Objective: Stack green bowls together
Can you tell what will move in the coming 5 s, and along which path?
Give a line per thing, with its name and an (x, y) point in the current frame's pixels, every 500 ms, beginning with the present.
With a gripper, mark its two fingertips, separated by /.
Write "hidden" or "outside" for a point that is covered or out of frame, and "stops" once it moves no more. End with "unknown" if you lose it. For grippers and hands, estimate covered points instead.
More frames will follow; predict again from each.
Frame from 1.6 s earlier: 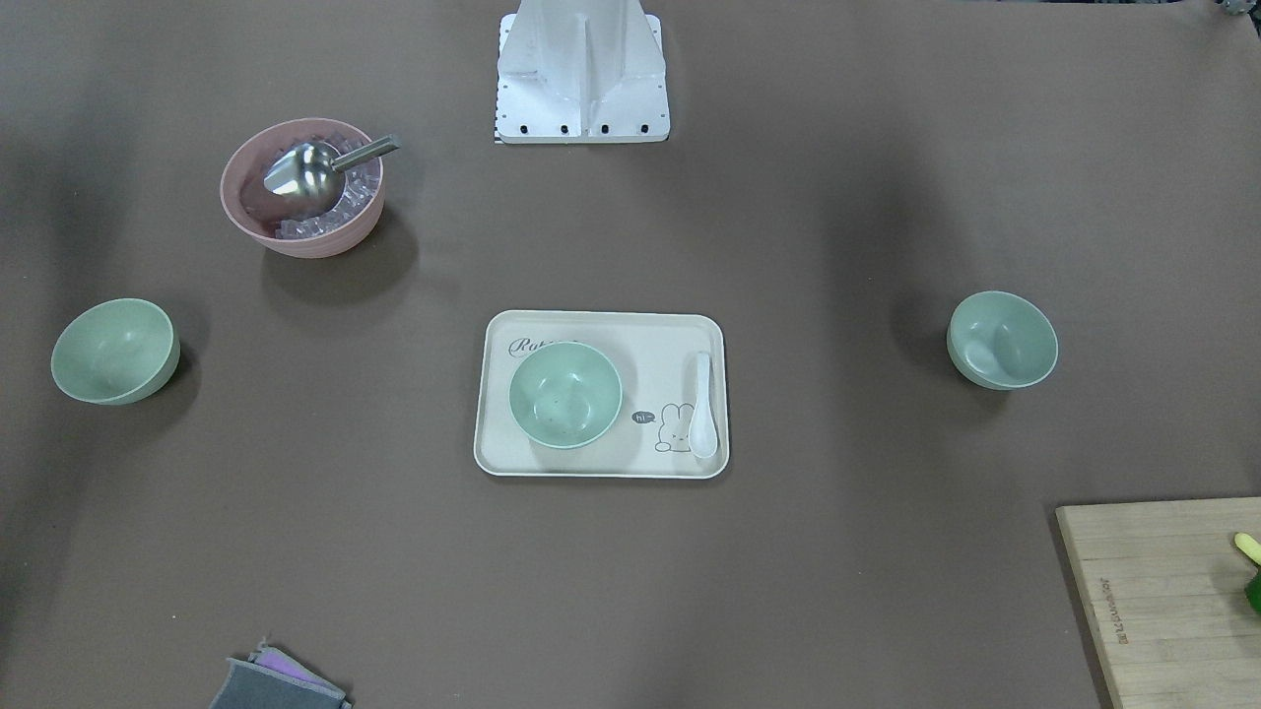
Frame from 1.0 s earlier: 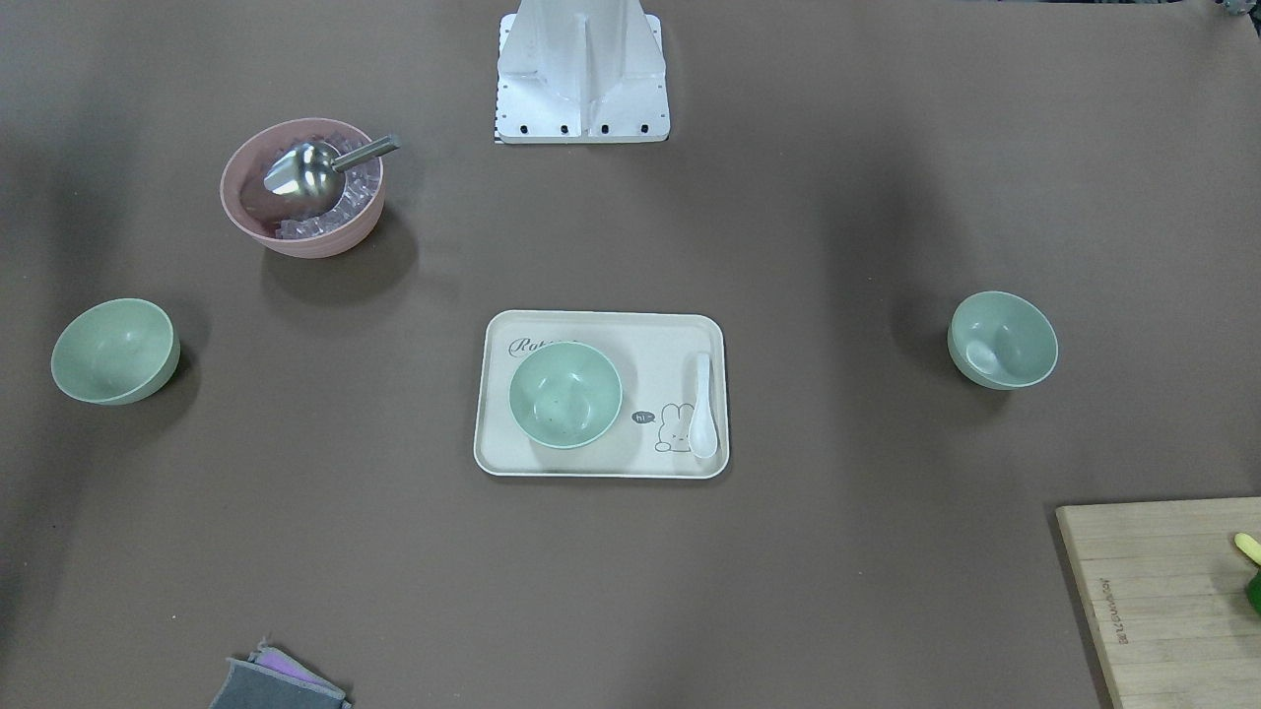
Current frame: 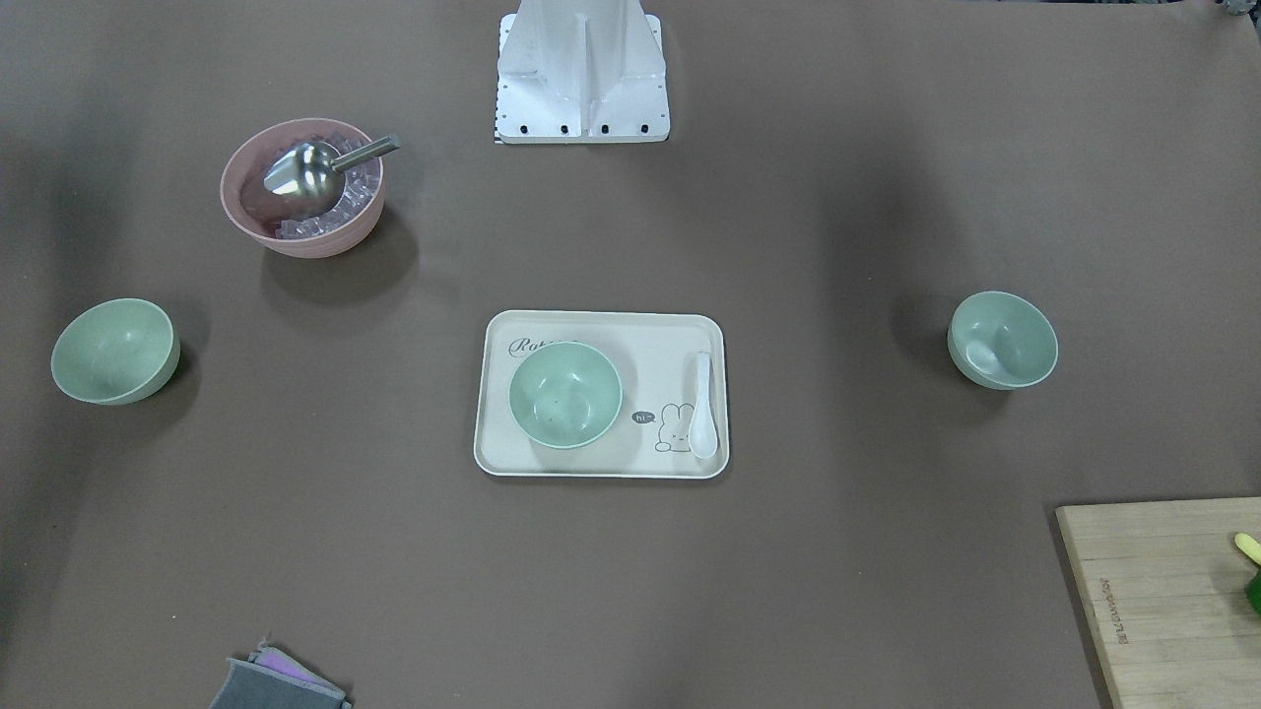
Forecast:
robot's left gripper: outside outside outside outside outside outside outside/(1235, 266) (1243, 299)/(1169, 288) (1209, 307)/(1137, 298) stops
robot's right gripper: outside outside outside outside outside outside outside (32, 350)/outside (75, 382)/outside (82, 366)/(10, 383) (75, 361)/(29, 372)

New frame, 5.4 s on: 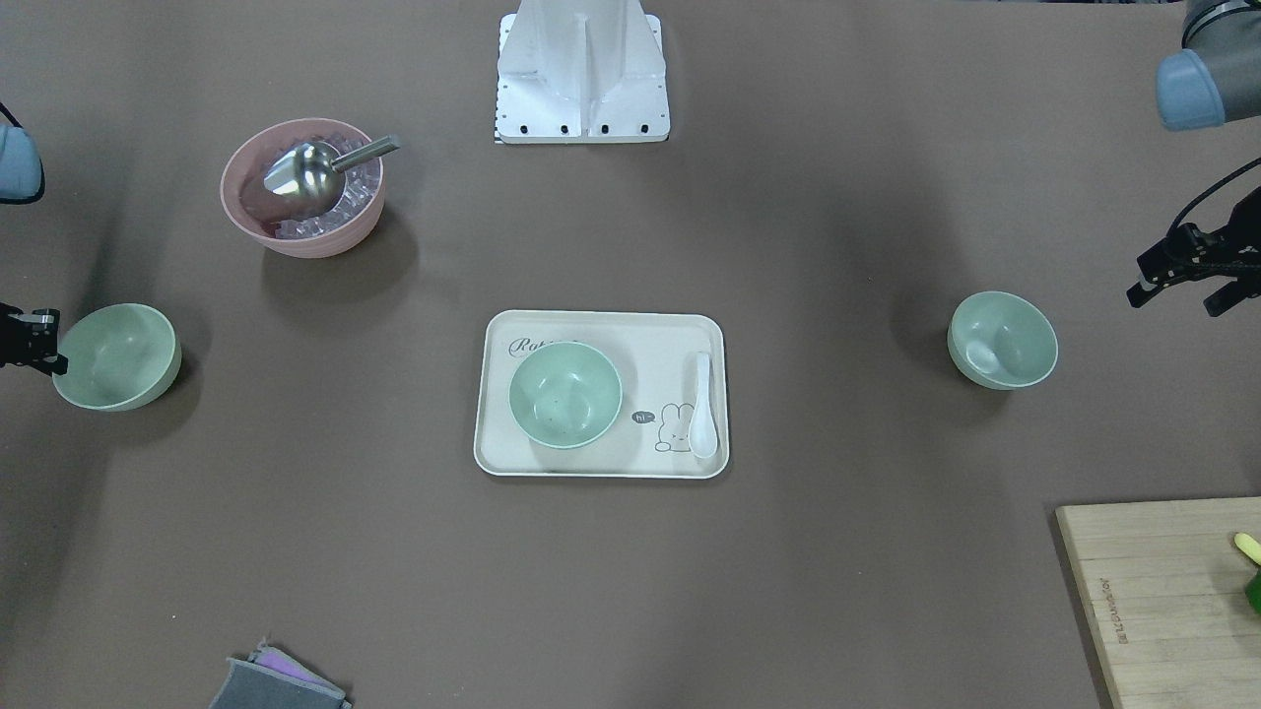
green bowl: (116, 358) (221, 367) (327, 376) (442, 371) (538, 367) (569, 377) (567, 382) stops
green bowl: (1003, 341) (1003, 341) (1003, 341) (1003, 341) (1003, 341) (1003, 341) (1003, 341) (1003, 341) (997, 342) (988, 345) (978, 348)
robot's left gripper: (1206, 312)/(1134, 302) (1206, 311)/(1134, 301) (1187, 315)/(1118, 307) (1126, 319)/(1065, 313) (1098, 332)/(1041, 326) (1090, 337)/(1034, 330) (1088, 338)/(1032, 332) (1085, 338)/(1032, 333) (1071, 337)/(1028, 333) (1059, 343)/(1023, 340) (1033, 349)/(1027, 348)
robot's right gripper: (62, 367)/(58, 368) (84, 366)/(81, 367) (244, 378)/(242, 378) (415, 367)/(412, 367) (491, 361)/(488, 361) (515, 369)/(512, 369) (518, 366)/(515, 366) (526, 378)/(476, 372) (452, 381)/(382, 370) (397, 387)/(329, 375) (329, 391)/(260, 381)

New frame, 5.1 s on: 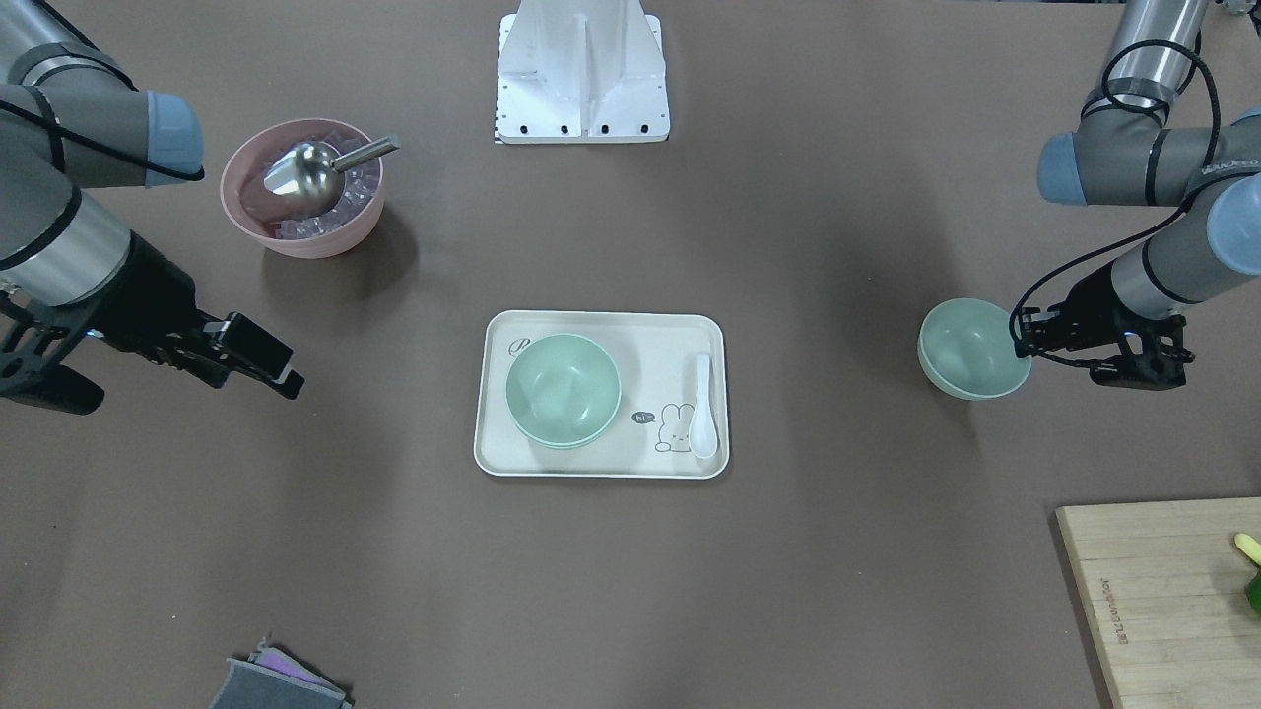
green bowl: (975, 349) (815, 338) (655, 328) (589, 337) (562, 354) (562, 366) (563, 377) stops
robot's left gripper: (1020, 352)/(1018, 352) (900, 342)/(898, 342) (708, 316)/(705, 316) (632, 325)/(629, 325) (623, 348)/(621, 348) (618, 353)/(615, 353) (650, 372)/(602, 370) (779, 352)/(705, 348) (982, 318)/(897, 306) (1216, 307)/(1127, 283) outside/(1228, 253)
robot's right gripper: (296, 391)/(228, 382) (165, 384)/(94, 381) (65, 368)/outside (50, 363)/outside (47, 361)/outside (46, 362)/outside (46, 363)/outside (16, 362)/outside outside outside outside

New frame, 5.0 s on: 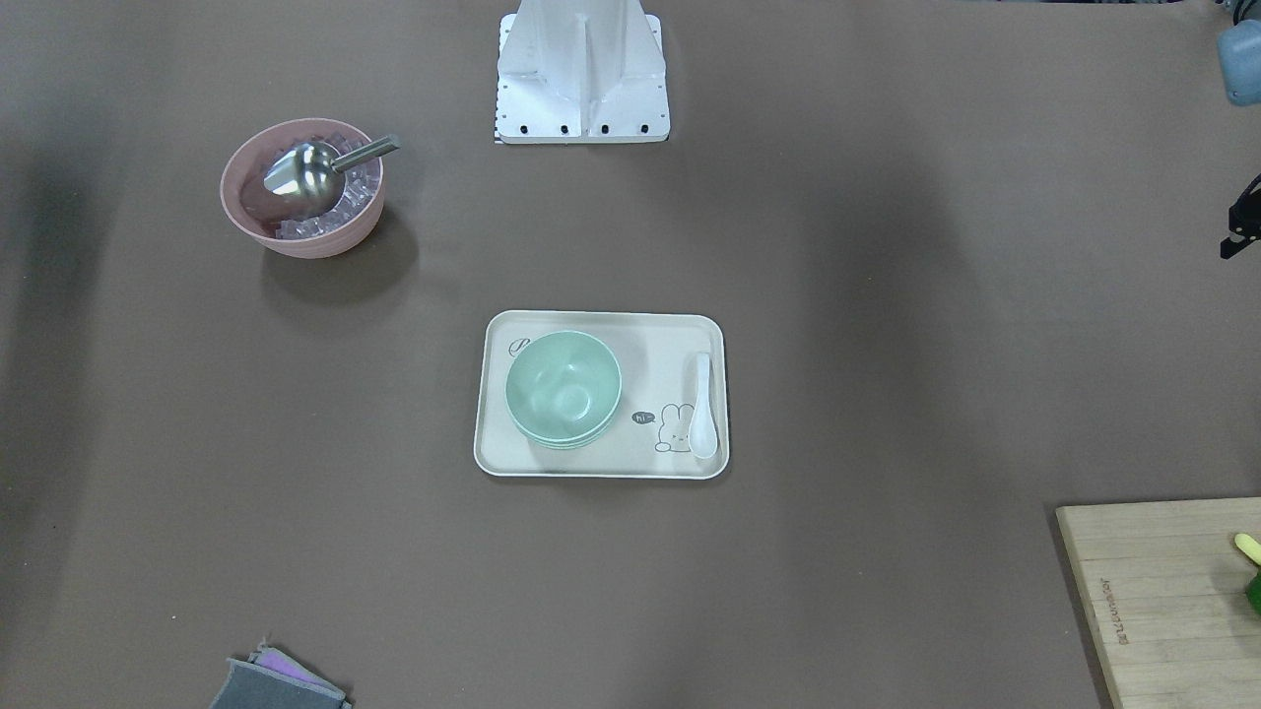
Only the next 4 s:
robot's left gripper: outside/(1228, 253) outside/(1259, 251) outside outside outside stops

